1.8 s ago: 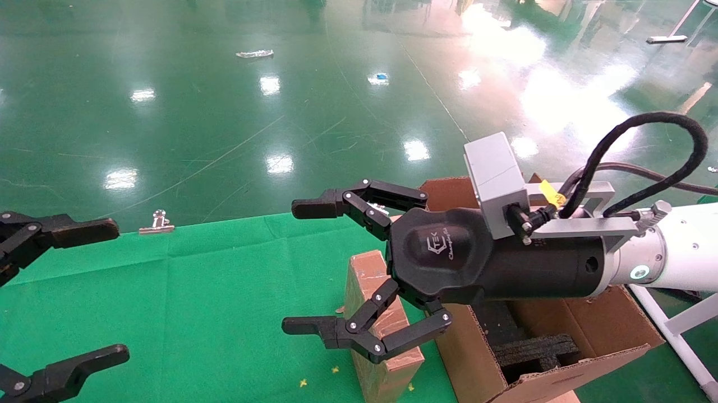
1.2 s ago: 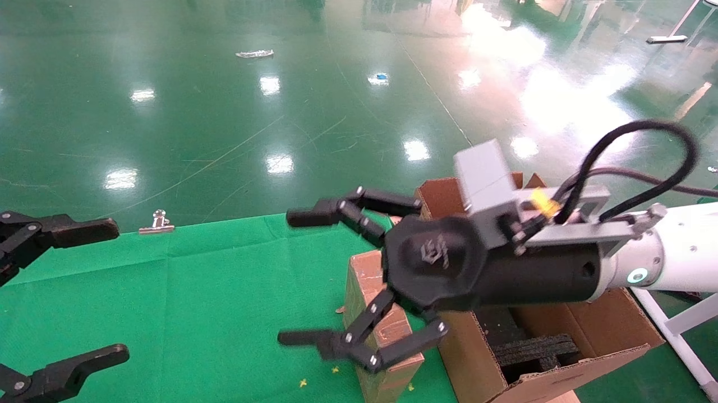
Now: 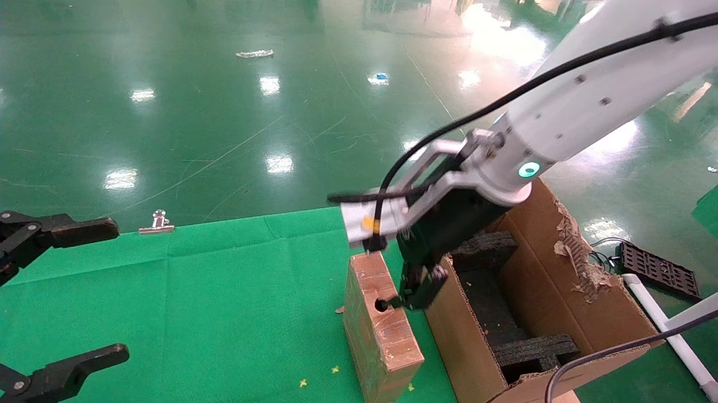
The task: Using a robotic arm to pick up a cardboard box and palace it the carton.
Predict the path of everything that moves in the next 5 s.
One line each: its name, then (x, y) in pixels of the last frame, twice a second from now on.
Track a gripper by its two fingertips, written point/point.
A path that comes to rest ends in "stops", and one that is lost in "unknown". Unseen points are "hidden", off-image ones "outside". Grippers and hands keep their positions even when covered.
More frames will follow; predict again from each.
small brown cardboard box: (379, 329) (379, 329) (379, 329) (379, 329) (381, 328) (386, 327) (388, 328) (412, 197) (510, 153) (564, 224) (560, 263)
robot's left gripper: outside/(26, 283) outside/(26, 283) outside/(26, 283) outside/(26, 283) outside/(26, 283) outside/(30, 285) (50, 381)/(45, 296) (61, 350)/(59, 316) (63, 336)/(62, 328) (63, 335)/(62, 329) (62, 347)/(59, 318)
robot's right gripper: (377, 325)/(361, 269) (398, 357)/(377, 301) (386, 333)/(390, 281) (373, 326)/(401, 292) (371, 336)/(399, 302) (379, 340)/(404, 309) (386, 336)/(402, 316) (394, 217)/(401, 210) (521, 148)/(529, 144) (560, 229)/(569, 226) (569, 258)/(578, 256)

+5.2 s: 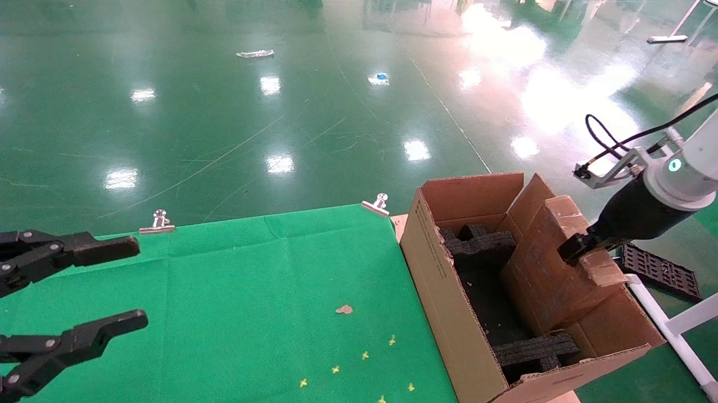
small brown cardboard box: (558, 270) (545, 285) (540, 290) (535, 294) (528, 297) (521, 300) (514, 303) stops
robot's left gripper: (59, 358)/(56, 310) (44, 390)/(39, 291) outside/(27, 284) stops
robot's right gripper: (566, 264)/(575, 262) (548, 286)/(556, 284) (531, 298)/(538, 296) (535, 299)/(543, 297) (534, 297)/(552, 291) (530, 285)/(560, 275) (533, 237)/(568, 226) (530, 142)/(566, 129) (482, 131)/(513, 113) (396, 174)/(418, 148) (337, 217)/(353, 178)

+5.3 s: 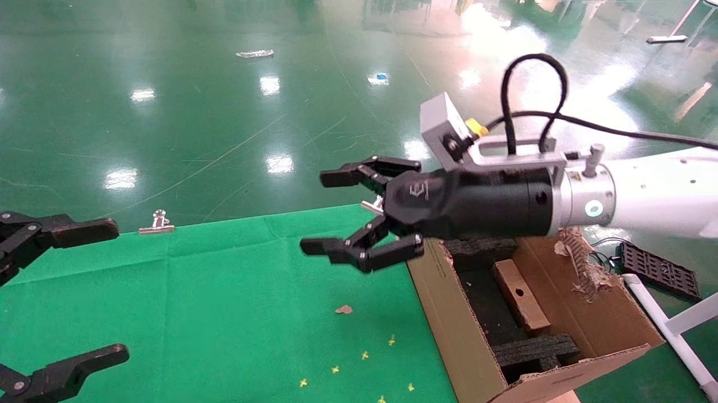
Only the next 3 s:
robot's right gripper: (315, 247)/(327, 195) (299, 317)/(303, 231) (299, 337)/(302, 241) (299, 330)/(302, 237) stops

